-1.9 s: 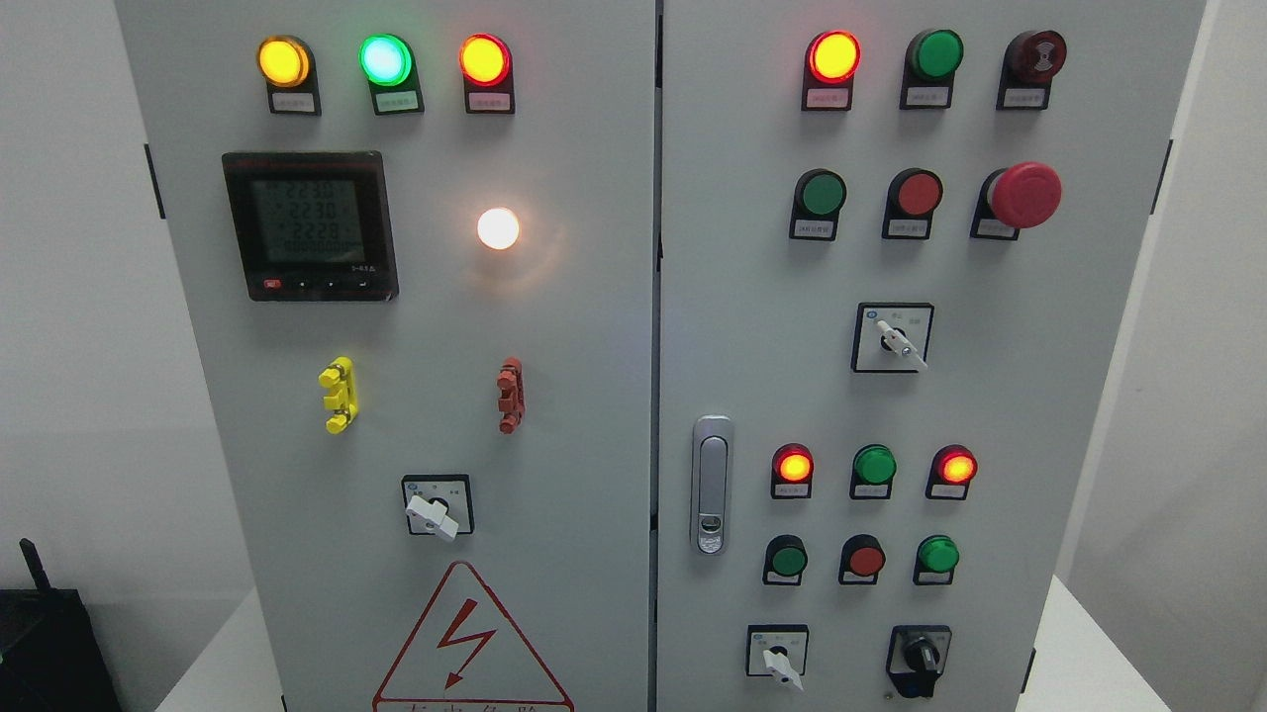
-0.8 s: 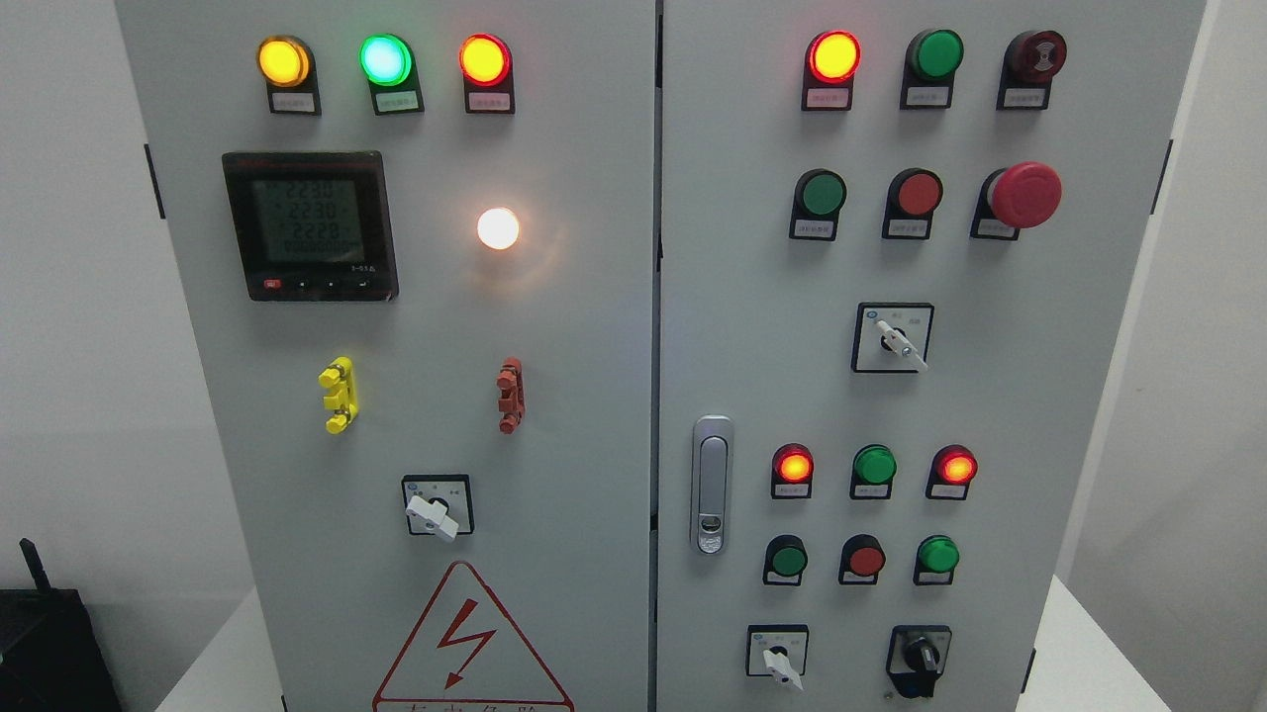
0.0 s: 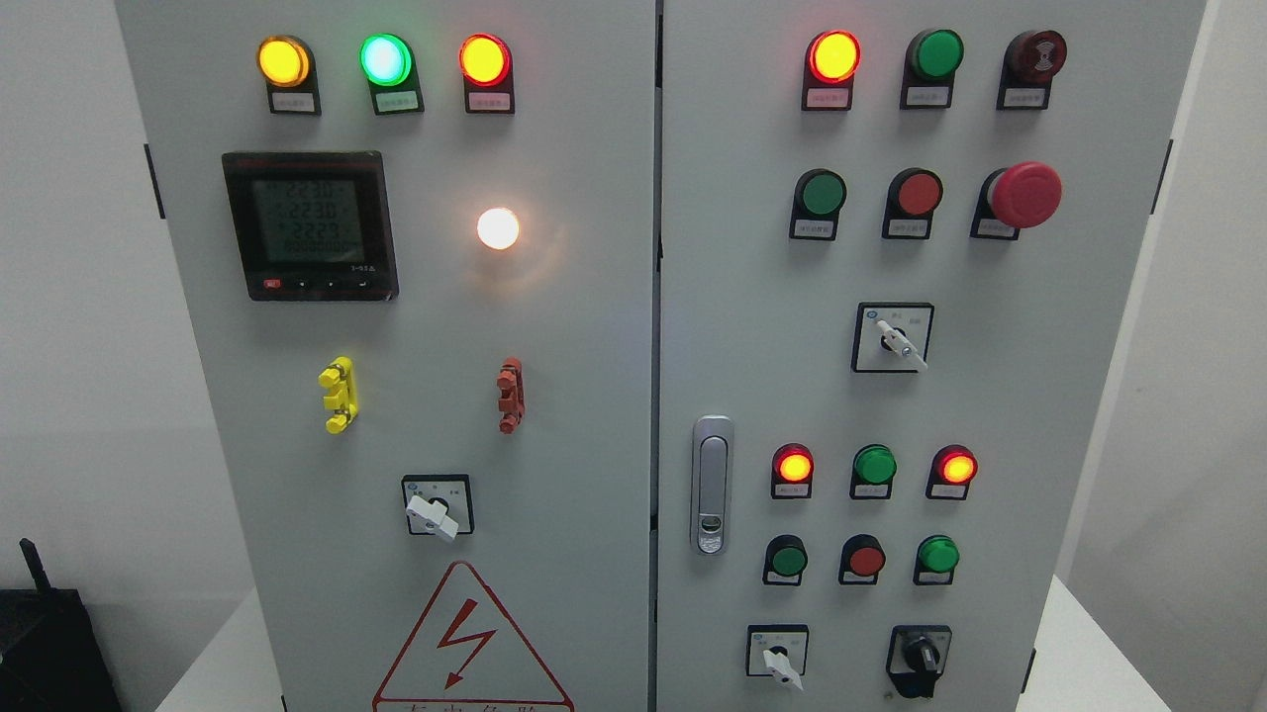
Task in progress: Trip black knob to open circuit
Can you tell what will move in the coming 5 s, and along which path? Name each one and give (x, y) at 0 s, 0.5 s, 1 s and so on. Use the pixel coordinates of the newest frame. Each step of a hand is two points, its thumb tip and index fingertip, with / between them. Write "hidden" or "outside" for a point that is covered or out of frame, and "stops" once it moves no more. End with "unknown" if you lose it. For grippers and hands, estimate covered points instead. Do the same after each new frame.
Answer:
robot hand: outside outside outside outside outside outside outside outside (982, 710)/(970, 692) (970, 710)/(957, 689) (958, 710)/(943, 686)

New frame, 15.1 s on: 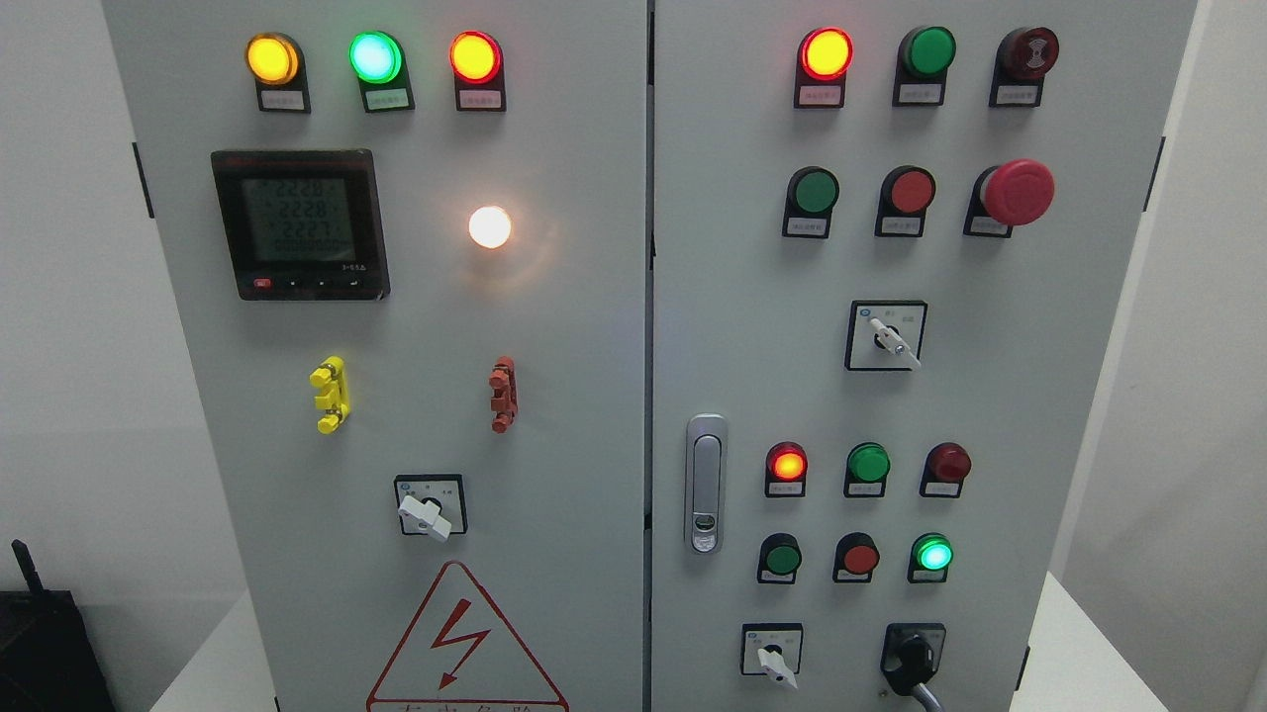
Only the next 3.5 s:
robot hand: (932, 710)/(917, 686) (942, 710)/(926, 684) (946, 710)/(930, 684) (949, 710)/(934, 692) (952, 710)/(938, 700) outside outside outside

